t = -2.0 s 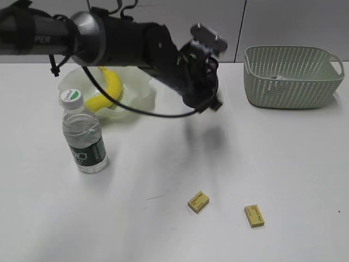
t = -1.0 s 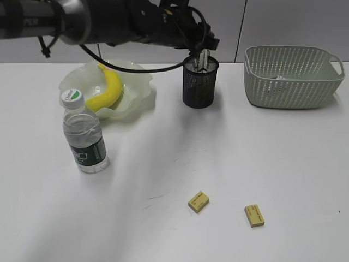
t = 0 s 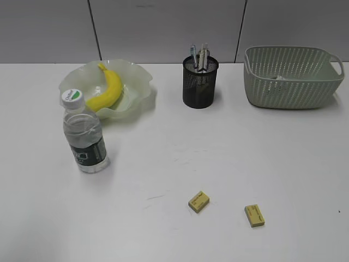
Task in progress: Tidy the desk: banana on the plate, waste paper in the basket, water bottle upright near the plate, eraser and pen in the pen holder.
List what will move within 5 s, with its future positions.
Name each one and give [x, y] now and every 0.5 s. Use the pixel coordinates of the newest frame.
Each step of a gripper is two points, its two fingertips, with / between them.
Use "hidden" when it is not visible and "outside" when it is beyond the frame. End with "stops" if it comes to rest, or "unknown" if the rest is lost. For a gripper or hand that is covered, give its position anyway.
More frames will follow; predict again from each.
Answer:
yellow eraser: [254, 216] [254, 216] [254, 216] [254, 216] [252, 218] [237, 175] [209, 78] [204, 43] hidden hidden hidden
robot's right gripper: outside outside [299, 139]/[316, 136] [252, 208]/[267, 205] [234, 211]/[254, 206] [241, 208]/[251, 205] [201, 41]/[209, 39] [195, 37]/[209, 33] [227, 45]/[248, 38] outside outside

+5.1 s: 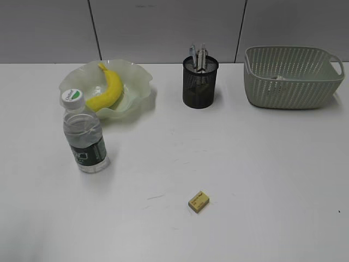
yellow eraser: [198, 201] [199, 202] [199, 204] [199, 200] [203, 190] hidden hidden hidden hidden hidden hidden
robot's left gripper: outside [141, 84]/[150, 93] [202, 190]/[214, 204] [199, 193]/[211, 207] [204, 195]/[207, 199] [211, 33]/[215, 35] [204, 37]/[209, 39] [196, 36]/[209, 43] [151, 1]/[163, 5] outside outside

